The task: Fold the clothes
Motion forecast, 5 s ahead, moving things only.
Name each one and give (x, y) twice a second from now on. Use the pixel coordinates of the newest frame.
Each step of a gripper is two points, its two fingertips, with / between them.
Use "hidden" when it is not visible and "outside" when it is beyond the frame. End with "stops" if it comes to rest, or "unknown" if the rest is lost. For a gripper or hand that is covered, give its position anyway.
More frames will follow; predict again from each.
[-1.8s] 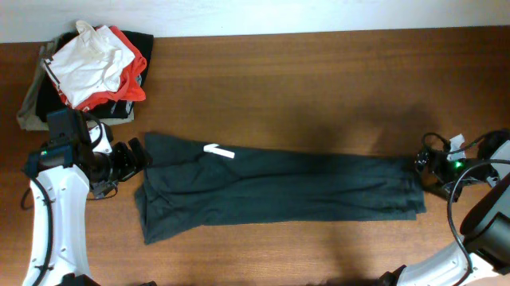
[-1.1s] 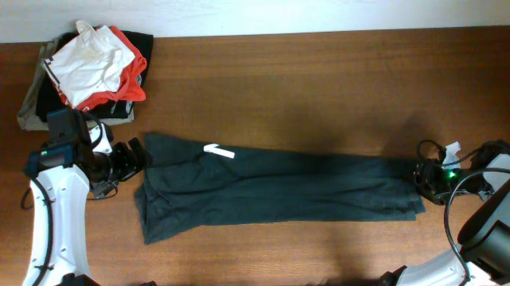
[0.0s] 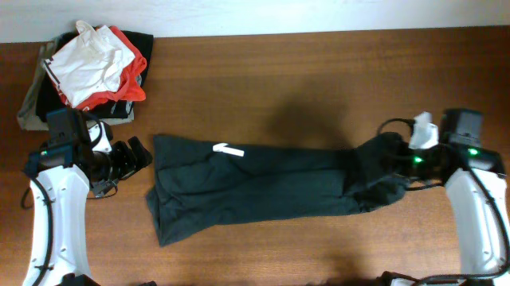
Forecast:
dark green T-shirt with white lettering: (269, 183) (255, 184) (242, 186) (235, 187) stops
robot's left gripper: (118, 180)/(150, 157) (120, 179)/(152, 157) (128, 176)/(161, 156) stops
robot's right gripper: (382, 160)/(383, 160) (305, 154)/(305, 154) (278, 164)/(279, 164) (262, 169)/(266, 169) (237, 172)/(268, 168) (248, 167)/(251, 167) (237, 195)/(237, 195) (267, 149)/(272, 149) (259, 169)/(262, 170) (278, 161)/(290, 162) (284, 199)/(291, 201)

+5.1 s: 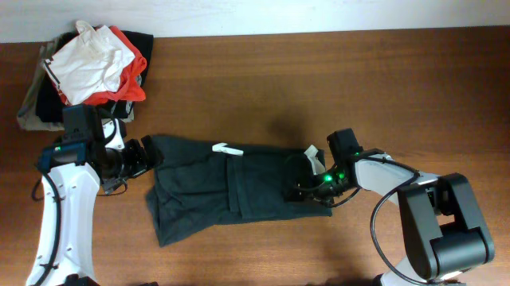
dark green T-shirt with white lettering: (235, 187) (235, 187) (235, 187) (235, 187) (235, 187) (235, 187) (236, 186) (230, 185) (214, 182) (206, 179) (223, 180)
robot's left gripper: (128, 176)/(162, 156) (122, 175)/(158, 159) (109, 184)/(143, 165) (123, 182)/(155, 167) (133, 193)/(162, 178) (142, 197)/(169, 182) (167, 193)/(190, 180) (174, 190)/(174, 190) (139, 177)/(139, 177) (159, 152)/(159, 152) (199, 155)/(199, 155)
robot's right gripper: (286, 199)/(289, 200) (340, 121)/(357, 132) (427, 126)/(446, 150) (430, 128)/(450, 153) stops

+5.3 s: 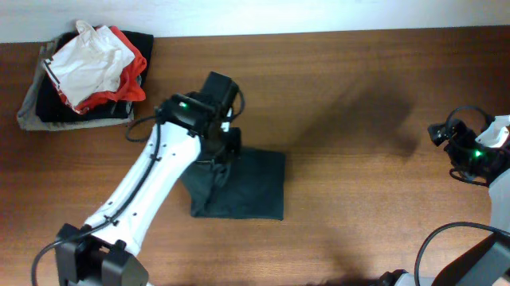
dark green T-shirt with white lettering: (234, 182) (242, 184) (245, 184) (246, 191) (246, 191) (246, 191) (246, 187) (245, 180) (247, 178) (247, 181) (247, 185)
robot's left gripper: (226, 155)/(226, 155) (251, 170)/(252, 170) (263, 171)/(267, 171) (260, 170)/(283, 172) (220, 148)/(249, 148) (233, 168)/(262, 165) (255, 156)/(261, 155) (280, 137)/(284, 136) (289, 136)/(307, 135) (263, 161)/(284, 163) (270, 165)/(291, 167)

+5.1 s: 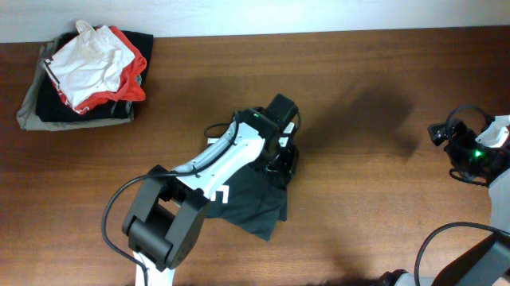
dark green T-shirt with white lettering: (247, 186) (249, 187) (251, 191) (251, 191) (250, 191) (250, 191) (250, 192) (247, 195) stops
robot's left gripper: (273, 167)/(294, 170) (281, 176)/(281, 176) (273, 178)/(276, 178) (267, 186)/(288, 192) (251, 191)/(283, 201) (247, 197)/(277, 205) (258, 205)/(258, 205) (253, 216)/(253, 216) (256, 216)/(260, 218) (251, 230)/(267, 237) (244, 160)/(282, 174)

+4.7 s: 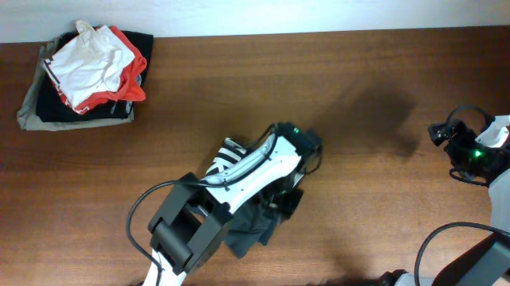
dark green T-shirt with white lettering: (245, 196) (245, 196) (245, 196) (245, 196) (255, 199) (252, 167) (209, 120) (181, 87) (159, 72) (138, 60) (116, 48)
robot's left gripper: (264, 211)/(283, 220) (200, 133)/(237, 140) (193, 151)/(220, 149) (208, 172)/(231, 169) (225, 182)/(236, 181) (224, 149)/(229, 149) (180, 106)/(185, 107) (147, 71)/(152, 71) (132, 48)/(137, 48) (113, 26)/(119, 26) (78, 31)/(84, 31)

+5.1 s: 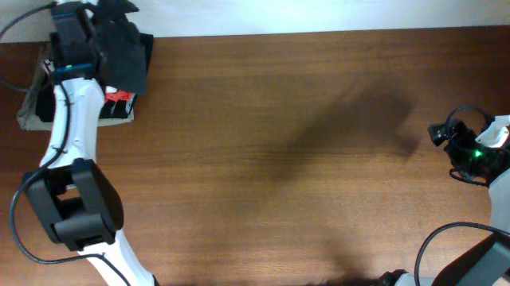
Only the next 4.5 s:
dark green T-shirt with white lettering: (112, 46) (100, 49) (94, 56) (94, 57) (94, 57) (91, 58) stops
robot's left gripper: (66, 35)/(72, 34) (60, 45)/(66, 43) (38, 64)/(57, 58) (41, 50)/(49, 47) (68, 72)/(74, 70) (34, 21)/(84, 14) (150, 30)/(205, 44) (170, 33)/(224, 50) (170, 33)/(224, 50) (169, 41)/(223, 59)

